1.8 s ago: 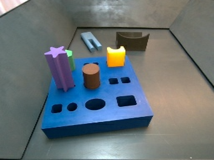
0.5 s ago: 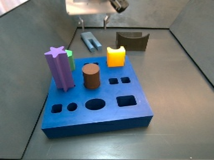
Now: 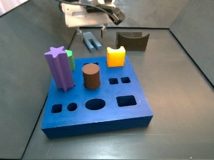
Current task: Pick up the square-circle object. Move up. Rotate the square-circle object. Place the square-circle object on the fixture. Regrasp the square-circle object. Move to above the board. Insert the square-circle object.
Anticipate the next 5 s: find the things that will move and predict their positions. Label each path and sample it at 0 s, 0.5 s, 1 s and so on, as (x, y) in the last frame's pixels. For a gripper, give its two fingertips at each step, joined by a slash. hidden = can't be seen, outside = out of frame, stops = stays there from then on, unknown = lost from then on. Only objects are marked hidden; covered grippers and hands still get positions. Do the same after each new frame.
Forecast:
light blue square-circle two-pronged peg: (91, 41) (93, 40) (93, 40) (92, 38) (92, 34) (94, 23) (95, 19) stops
gripper: (102, 39)/(84, 41) (98, 42)/(88, 44) (97, 42)/(89, 43) (96, 42)/(88, 43) (96, 36)/(88, 37) (100, 23)/(91, 24) (100, 23)/(91, 23) (99, 23)/(92, 22) (99, 24)/(92, 22) (97, 24)/(94, 21) (96, 25)/(95, 21)

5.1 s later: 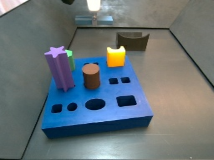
light blue square-circle two-pronged peg: (94, 20) (95, 20) (95, 21) (96, 21) (95, 20) (94, 22) (94, 28) (94, 36) (95, 38) (95, 40) (95, 40)
gripper: (96, 25)/(95, 21) (94, 24)/(97, 21) (93, 24)/(98, 21) (92, 24)/(99, 22) (91, 23)/(100, 22) (91, 23)/(100, 23) (91, 31)/(99, 31) (92, 40)/(100, 40) (87, 37)/(105, 37) (86, 25)/(105, 24) (85, 21)/(104, 19)

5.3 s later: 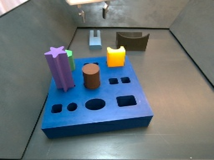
gripper: (86, 22)/(104, 19) (88, 24)/(102, 18) (90, 24)/(99, 18) (94, 25)/(96, 17) (97, 25)/(93, 18) (101, 24)/(90, 18) (103, 23)/(88, 19) (104, 22)/(86, 20) (104, 22)/(85, 22) (104, 33)/(86, 32) (104, 41)/(87, 41)

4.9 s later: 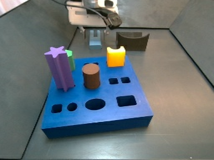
light blue square-circle two-pronged peg: (95, 40) (95, 38) (94, 28) (94, 17) (93, 5) (97, 0) (108, 0) (117, 0) (125, 1) (132, 1) (134, 2)
gripper: (104, 40)/(87, 39) (100, 39)/(92, 39) (100, 30)/(92, 30) (100, 19)/(91, 19) (99, 5)/(90, 5) outside outside outside (132, 4)/(122, 4) (140, 4)/(130, 5) (142, 4)/(131, 4)

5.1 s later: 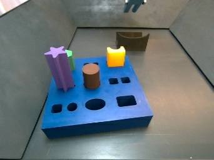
light blue square-circle two-pronged peg: (134, 3) (135, 13) (134, 29) (133, 36) stops
gripper: (142, 4)/(131, 5) (140, 18)/(130, 18) (138, 35)/(129, 35) (138, 37)/(129, 37) (146, 29)/(125, 29) (150, 13)/(127, 12) (139, 12)/(116, 11) (126, 11)/(103, 10) (116, 33)/(94, 30) (114, 37)/(95, 30) (112, 39)/(99, 27)

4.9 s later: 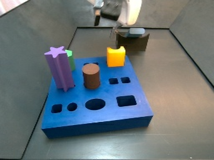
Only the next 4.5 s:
gripper: (112, 38)/(98, 28) (111, 39)/(102, 24) (108, 39)/(106, 18) (105, 39)/(107, 17) (104, 39)/(106, 17) (107, 38)/(107, 16) (116, 38)/(116, 16) (123, 39)/(123, 17) (129, 39)/(130, 17) (132, 39)/(133, 17)

